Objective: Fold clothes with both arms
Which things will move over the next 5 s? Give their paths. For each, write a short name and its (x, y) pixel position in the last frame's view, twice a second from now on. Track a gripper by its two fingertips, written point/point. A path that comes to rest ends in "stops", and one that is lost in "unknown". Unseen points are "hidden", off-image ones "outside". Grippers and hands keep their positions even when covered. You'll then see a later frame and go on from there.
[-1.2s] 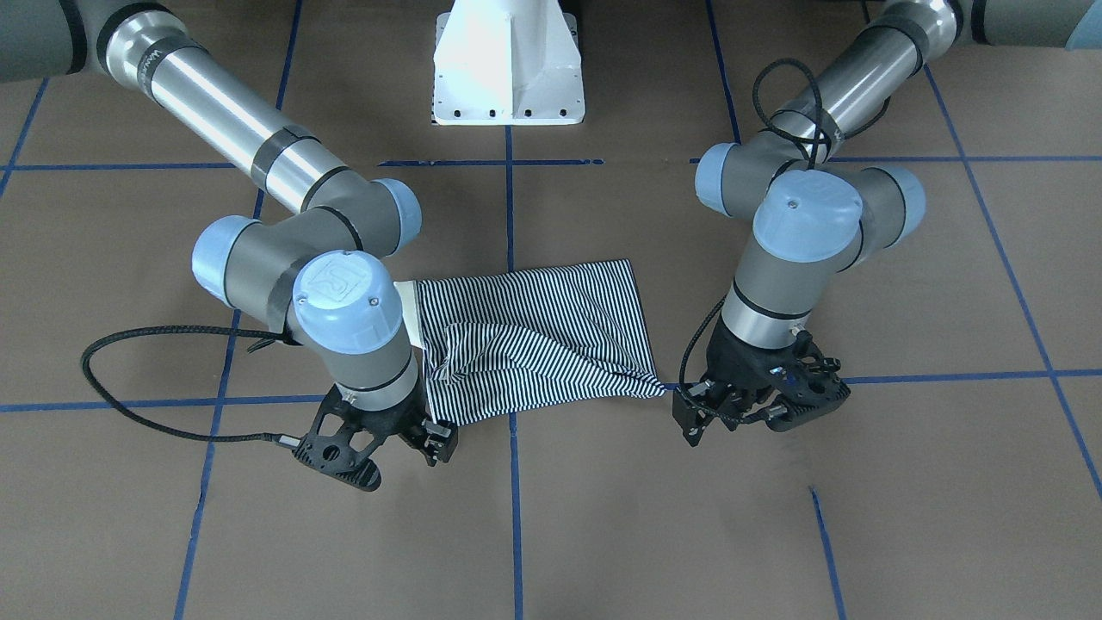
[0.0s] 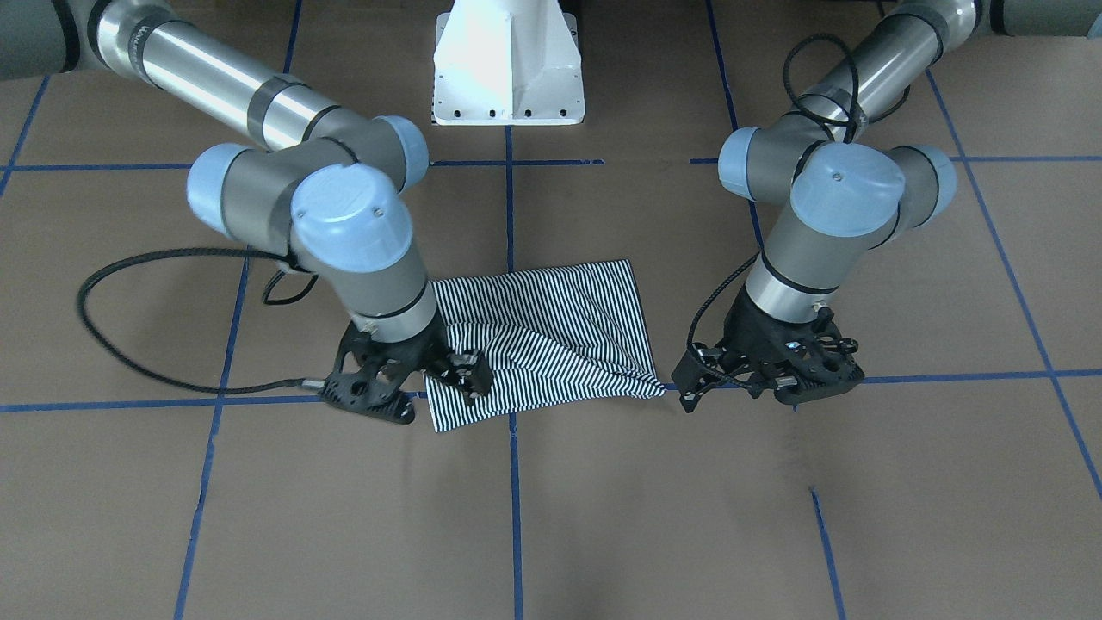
robot's left gripper: (765, 403)/(702, 413) (829, 410)/(762, 417) (844, 412)/(777, 420) (847, 413)/(781, 421) (848, 413)/(781, 421) (871, 420)/(803, 428) (894, 425)/(822, 428) (1050, 414)/(964, 406) outside outside outside
robot's right gripper: (517, 351)/(449, 339) (552, 306)/(490, 303) (551, 323)/(492, 324) (545, 377)/(483, 382) (537, 436)/(471, 445) (478, 479)/(402, 490) (250, 474)/(157, 486) outside outside outside outside

